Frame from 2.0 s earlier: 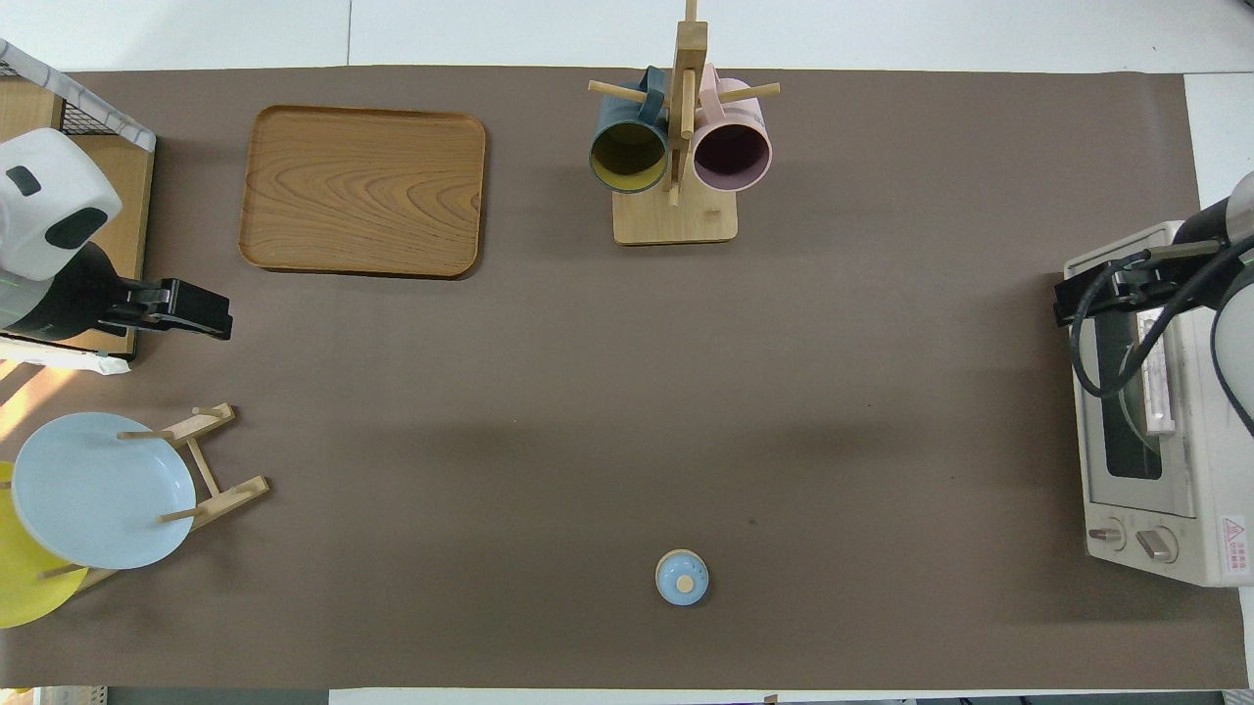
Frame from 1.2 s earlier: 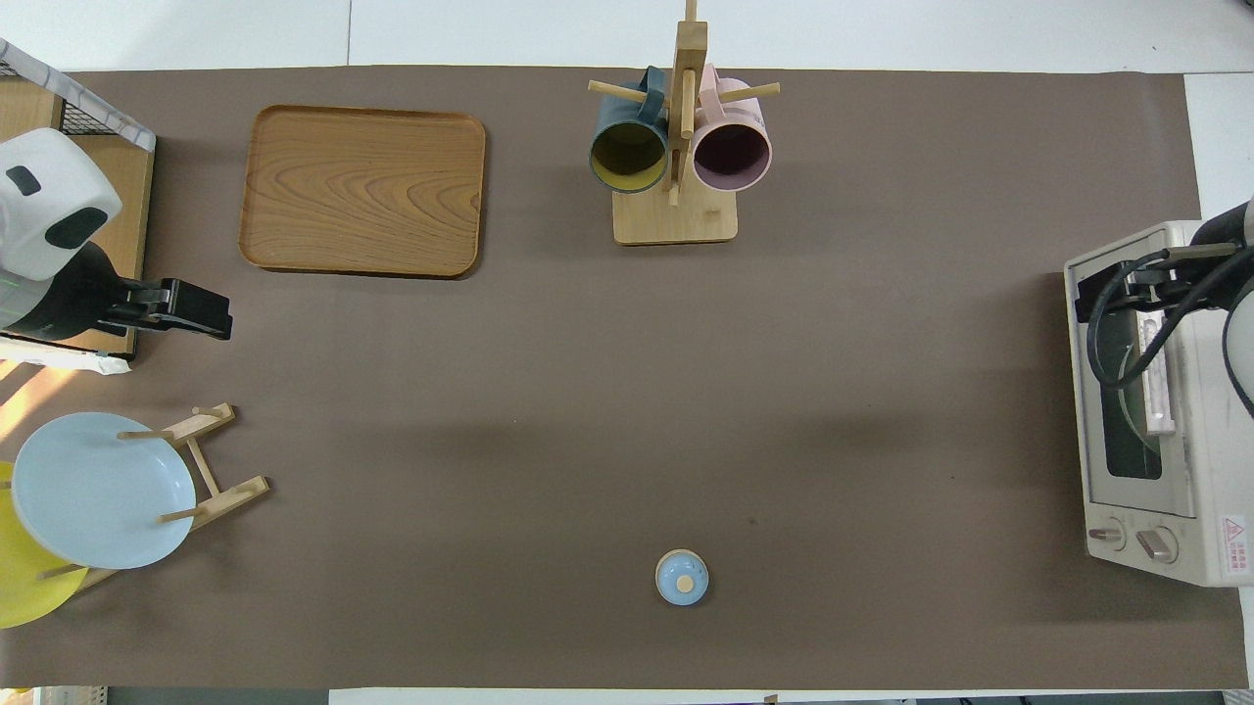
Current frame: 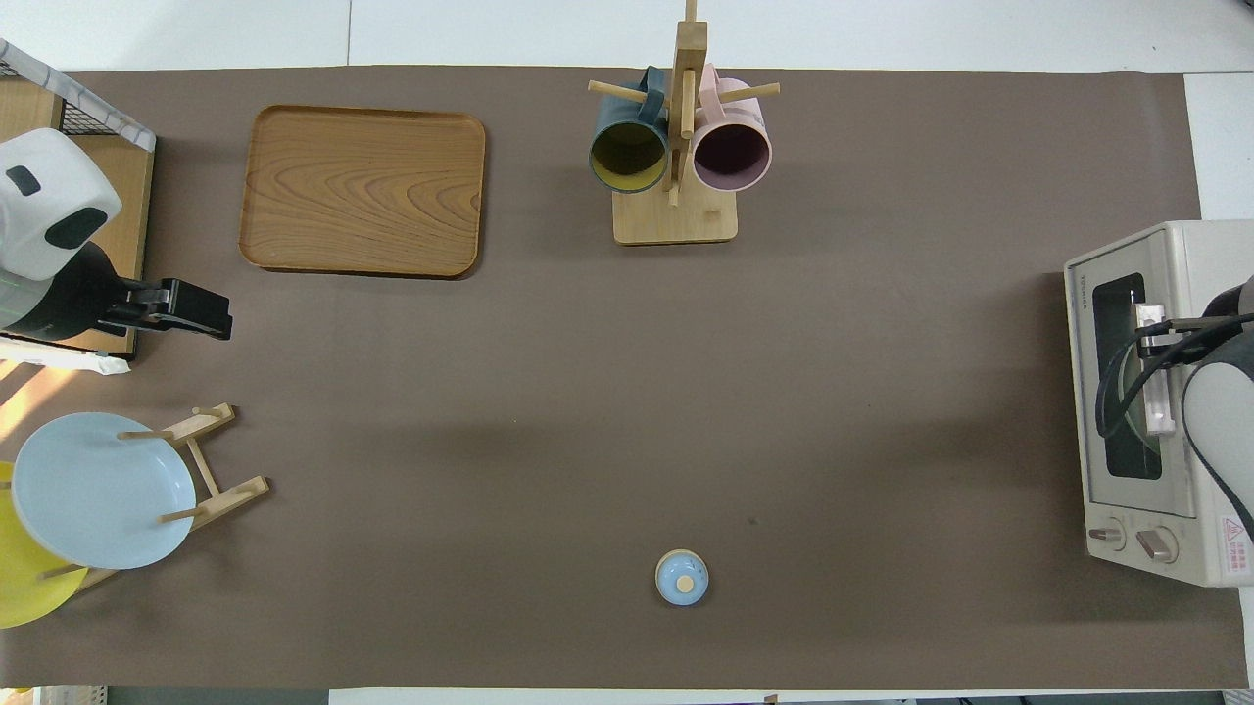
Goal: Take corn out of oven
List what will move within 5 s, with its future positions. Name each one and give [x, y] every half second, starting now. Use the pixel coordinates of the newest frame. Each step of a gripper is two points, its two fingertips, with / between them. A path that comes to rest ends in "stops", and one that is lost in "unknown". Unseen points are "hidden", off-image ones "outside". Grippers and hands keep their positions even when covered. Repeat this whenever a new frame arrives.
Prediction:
toaster oven door: [1131, 374] [1127, 374] [1087, 376] [1054, 379] [1026, 382] stops
pale green plate: [1187, 386] [1187, 386] hidden hidden hidden hidden hidden hidden [1115, 380] hidden hidden
robot's right gripper: [1165, 360]/[1164, 360] [1154, 360]/[1154, 360] [1074, 362]/[1073, 362] [990, 359]/[989, 359] [957, 360]/[957, 360] [943, 368]/[943, 368] [944, 365]/[941, 365] [1067, 380]/[1025, 377] [1065, 390]/[1037, 389] [1015, 386]/[1011, 386] [842, 379]/[840, 379]

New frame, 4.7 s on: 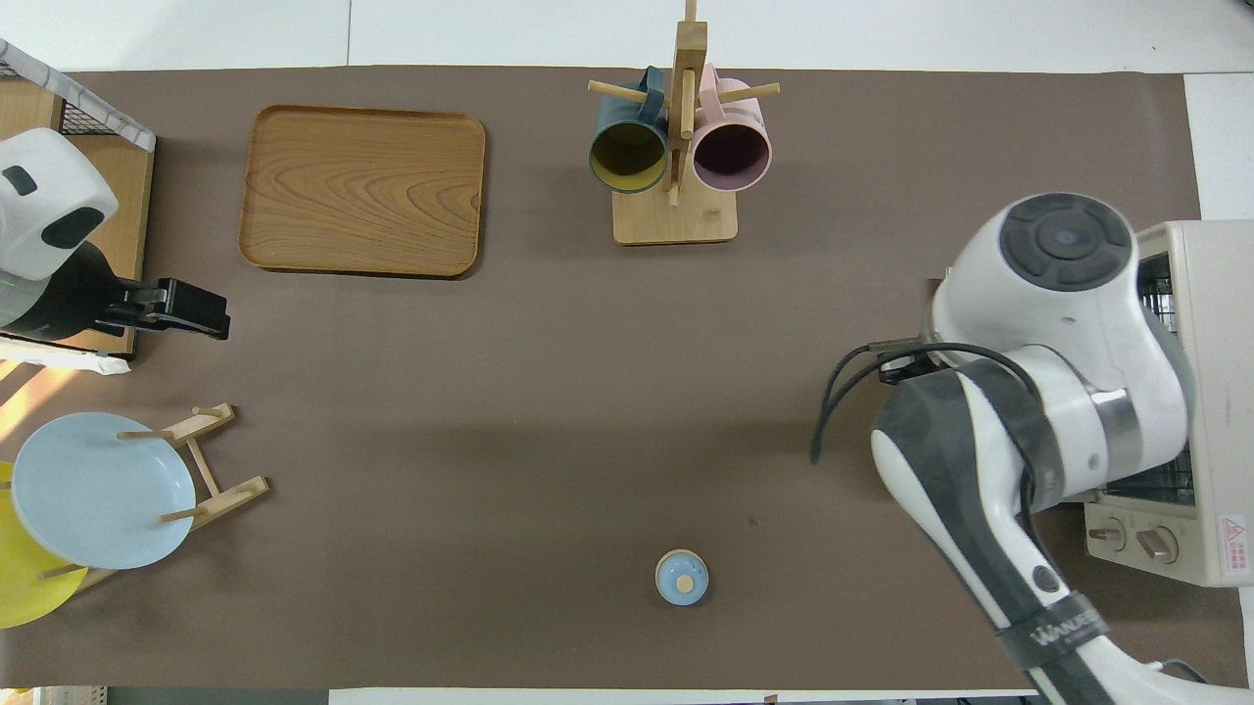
toaster oven door: [1017, 384] [1017, 384] [1017, 384] [1017, 384] [1017, 384] [1017, 384] [1017, 384] [1017, 384] [1017, 384] [1131, 374] [1131, 374]
yellow corn cob: hidden hidden [694, 409] [684, 411] [684, 411] [684, 411] [684, 411] [684, 411] [684, 411] [684, 407] [656, 377]
robot's left gripper: [216, 324]/[116, 322] [215, 324]/[115, 322] [215, 323]/[115, 322] [215, 323]/[115, 322] [246, 312]/[147, 307] [478, 352]/[388, 339] [661, 385]/[583, 373] [718, 421]/[649, 410] [719, 424]/[650, 414] [703, 420]/[662, 416] [670, 378]/[628, 377]
robot's right gripper: [937, 381]/[935, 381] [735, 389]/[732, 389] [617, 399]/[615, 399] [624, 394]/[600, 389] [743, 352]/[742, 352] [870, 381]/[870, 381] [911, 387]/[911, 387] [949, 384]/[948, 384] [1029, 376]/[1028, 376] [1149, 371]/[1145, 371] [1169, 370]/[1129, 376]

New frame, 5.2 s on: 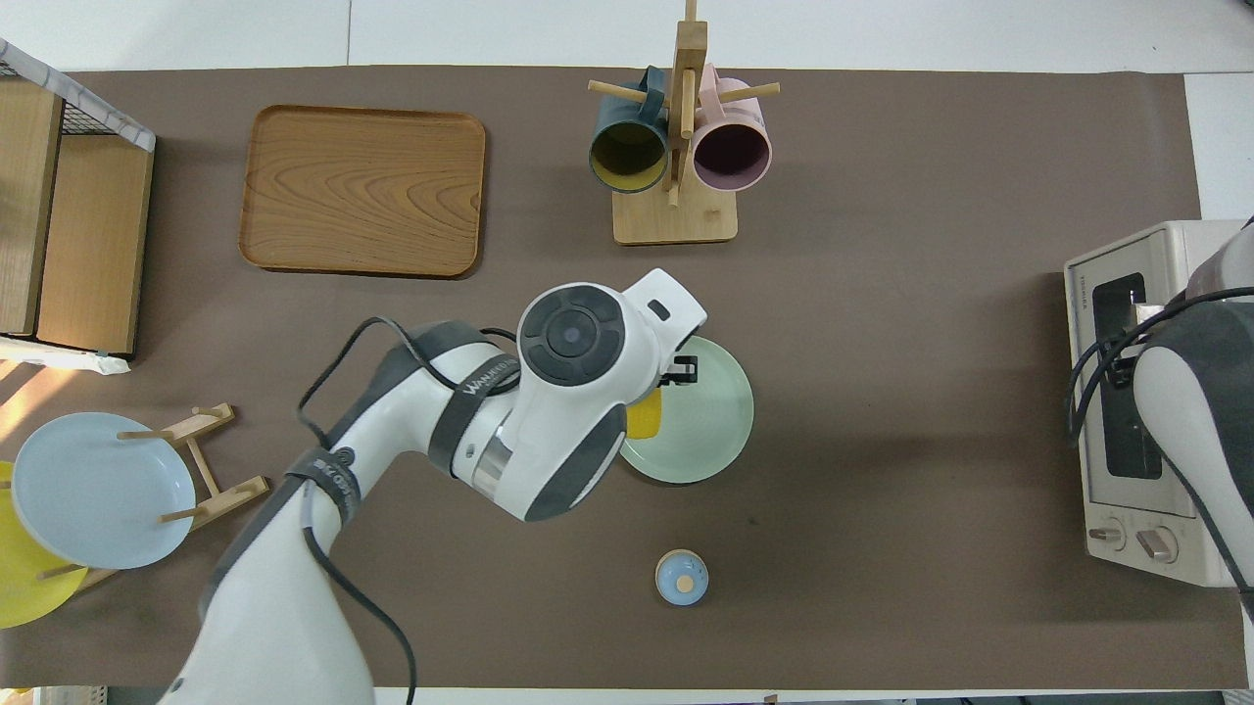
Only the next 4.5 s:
yellow corn cob: [643, 364] [525, 301] [373, 207] [354, 181] stops
robot's left gripper: [629, 354]/[586, 354] [425, 242]/[381, 247] [360, 205]/[320, 207] [373, 188]/[335, 190] [381, 185]/[328, 187] [360, 173]/[288, 176] [256, 208]/[167, 215] [210, 288]/[112, 297] [219, 337]/[122, 345] [213, 323]/[114, 332]
robot's right gripper: [1159, 355]/[1113, 362] [1124, 317]/[1023, 336] [1094, 309]/[993, 327] [1114, 330]/[1013, 345] [1128, 327]/[1027, 339] stops

